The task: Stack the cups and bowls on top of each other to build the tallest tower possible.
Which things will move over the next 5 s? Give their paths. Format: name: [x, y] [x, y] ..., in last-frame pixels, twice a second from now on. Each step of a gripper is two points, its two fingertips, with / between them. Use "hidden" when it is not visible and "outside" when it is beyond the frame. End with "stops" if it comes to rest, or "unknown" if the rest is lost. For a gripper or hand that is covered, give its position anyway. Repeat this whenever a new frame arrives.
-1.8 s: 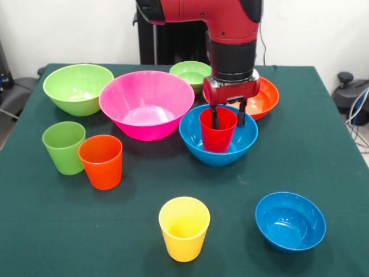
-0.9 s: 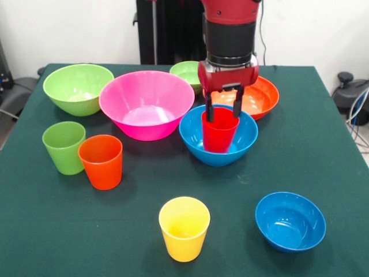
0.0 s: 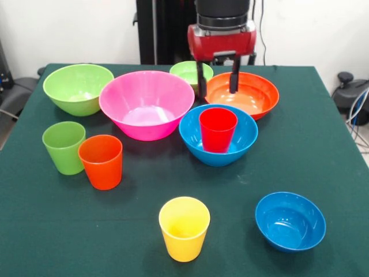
gripper: [227, 91]/[204, 94] [174, 90]/[150, 91] [143, 97]/[121, 98] [148, 100]/[127, 103] [147, 88]/[127, 92] [152, 78]/[133, 84] [147, 70]/[129, 76] [127, 59]/[109, 67] [114, 57]/[95, 64] [101, 58]/[83, 65] [92, 69]/[73, 76]

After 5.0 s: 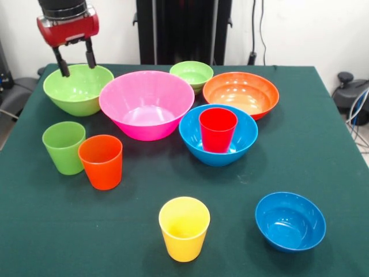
gripper: [92, 68]/[73, 75] [88, 79]/[69, 86] [81, 80]/[62, 88] [67, 75]/[49, 84] [59, 77]/[40, 86] [62, 84]/[44, 93] [69, 91]/[53, 101] [69, 98]/[52, 107] [67, 100]/[51, 109] [67, 101]/[50, 110] [64, 103]/[48, 112]

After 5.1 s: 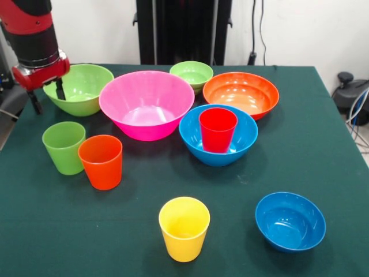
large green bowl: [78, 89] [76, 92] [76, 92] [75, 88] [66, 63] [58, 25] [78, 5] [95, 2] [119, 15] [144, 32] [151, 52]
gripper: [63, 103]/[47, 112] [54, 106]/[54, 106] [54, 106]/[54, 106] [54, 99]/[54, 99] [34, 63]/[34, 63] [23, 27]/[23, 27] [41, 5]/[41, 5] outside [78, 10]/[78, 10] [109, 30]/[109, 30] [115, 48]/[115, 48]

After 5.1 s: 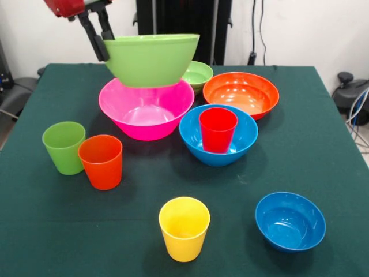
large green bowl: [151, 59] [159, 78] [198, 84] [234, 98] [242, 110] [229, 99] [228, 76] [229, 88] [219, 99] [222, 97] [229, 93]
gripper: [113, 57]/[113, 57] [122, 77]/[122, 77] [166, 85]/[166, 85] [202, 102]/[202, 102] [208, 121]/[208, 121] [192, 102]/[192, 102] [192, 79]/[192, 79] [190, 94]/[190, 94] [180, 102]/[180, 102] [180, 102]/[180, 102] [191, 91]/[191, 91]

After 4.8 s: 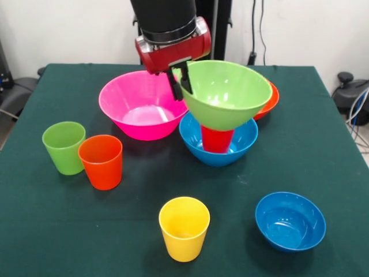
large green bowl: [224, 94] [236, 91] [235, 102] [227, 82] [213, 75] [201, 85] [197, 94] [203, 92] [208, 88] [216, 87] [229, 92]
gripper: [186, 97]/[186, 97] [194, 94]/[194, 94] [190, 103]/[190, 103] [187, 92]/[187, 92] [175, 69]/[175, 69] [167, 91]/[167, 91] [163, 102]/[163, 102] [169, 93]/[169, 93] [175, 85]/[175, 85] [185, 85]/[185, 85] [200, 94]/[200, 94]

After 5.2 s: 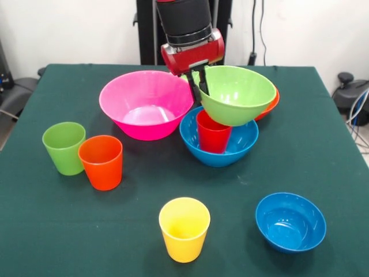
large green bowl: [234, 95] [228, 96] [219, 93] [225, 98] [221, 99] stops
gripper: [204, 98]/[204, 98] [198, 98]/[198, 98] [188, 94]/[188, 94] [191, 100]/[191, 100] [187, 108]/[187, 108] [185, 109]/[185, 109] [184, 109]/[184, 109] [186, 109]/[182, 110] [196, 110]/[176, 116] [197, 111]/[177, 117] [186, 102]/[165, 107]

